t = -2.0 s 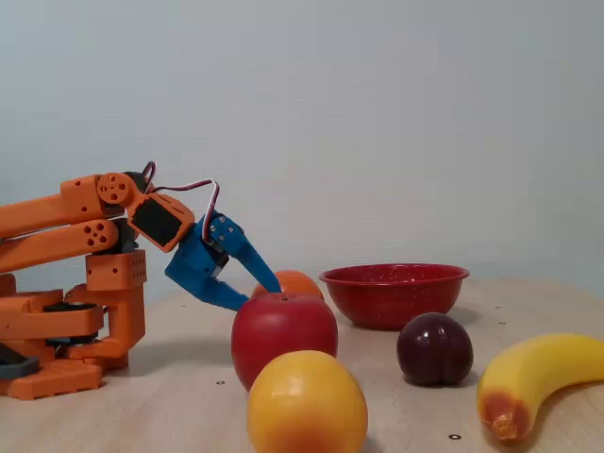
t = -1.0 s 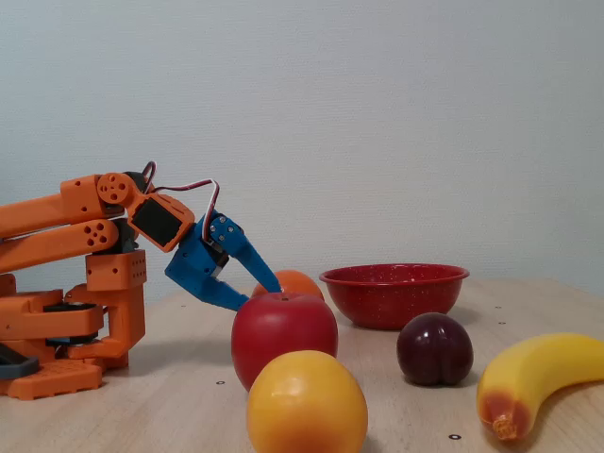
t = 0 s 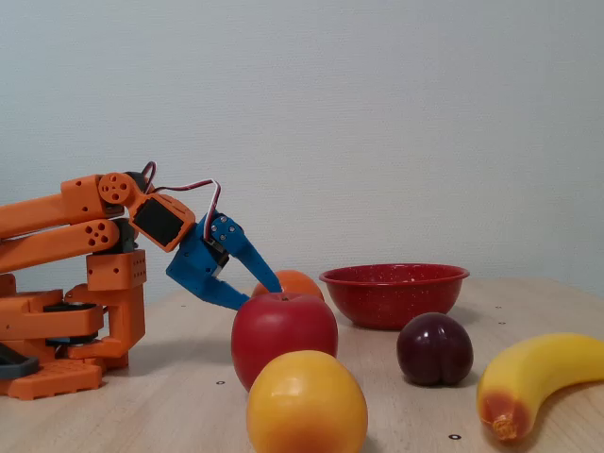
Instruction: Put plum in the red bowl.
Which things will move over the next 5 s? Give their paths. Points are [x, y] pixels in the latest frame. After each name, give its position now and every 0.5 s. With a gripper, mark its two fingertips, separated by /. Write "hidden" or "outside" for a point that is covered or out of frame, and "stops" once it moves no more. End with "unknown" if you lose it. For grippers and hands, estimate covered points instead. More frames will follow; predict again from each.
gripper: [270, 358]/[270, 358] [270, 358]/[270, 358] [272, 351]/[272, 351] [268, 325]/[268, 325] [265, 294]/[265, 294] [296, 251]/[296, 251] [325, 256]/[325, 256] [364, 272]/[364, 272] [378, 302]/[378, 302] [386, 310]/[416, 305] [371, 315]/[440, 308]

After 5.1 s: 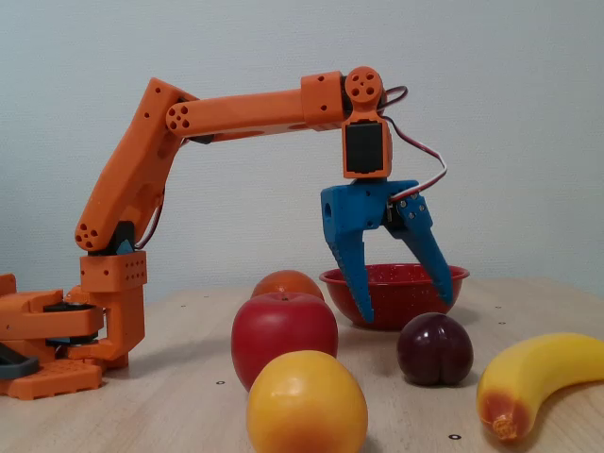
dark purple plum: [435, 349] [435, 349] [435, 349] [437, 349] [448, 346] [451, 347] [451, 347] [452, 347] [450, 340] [437, 308] [423, 271]
gripper: [370, 320]/[439, 313] [387, 340]/[467, 330] [398, 357]/[478, 345] [403, 376]/[483, 364] [411, 371]/[485, 357] [415, 376]/[486, 361] [415, 377]/[481, 364] [418, 378]/[481, 364] [418, 378]/[479, 363] [410, 342]/[471, 326] [388, 311]/[449, 295]

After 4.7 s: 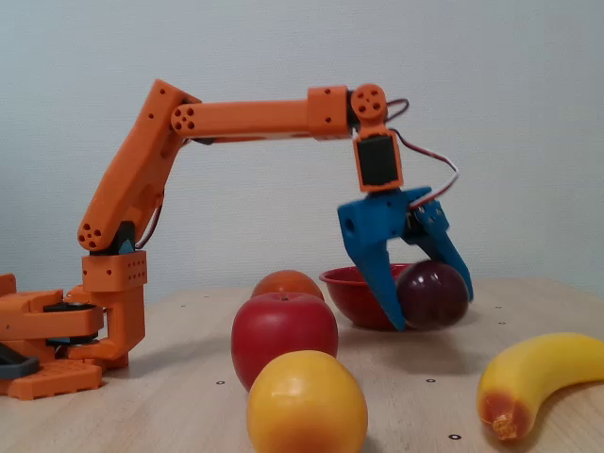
dark purple plum: [432, 295] [417, 255] [406, 225] [398, 213] [390, 201] [391, 234] [393, 274] [396, 290] stops
gripper: [403, 328]/[463, 312] [383, 300]/[444, 282] [384, 237]/[430, 212] [360, 203]/[392, 177] [375, 217]/[403, 186] [382, 272]/[411, 246] [379, 298]/[406, 274] [378, 300]/[409, 273] [382, 281]/[408, 258] [381, 229]/[384, 227] [368, 215]/[368, 215]

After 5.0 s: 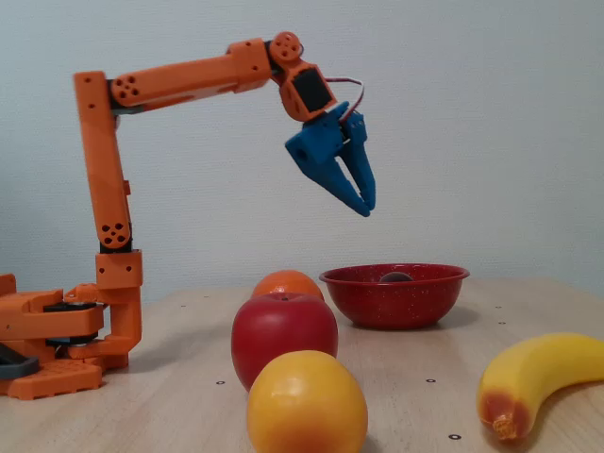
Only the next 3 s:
gripper: [368, 215]/[368, 215] [328, 237]/[328, 237] [281, 298]/[281, 298] [266, 342]/[266, 342] [258, 362]/[258, 362] [247, 370]/[247, 370] [247, 370]/[247, 370]

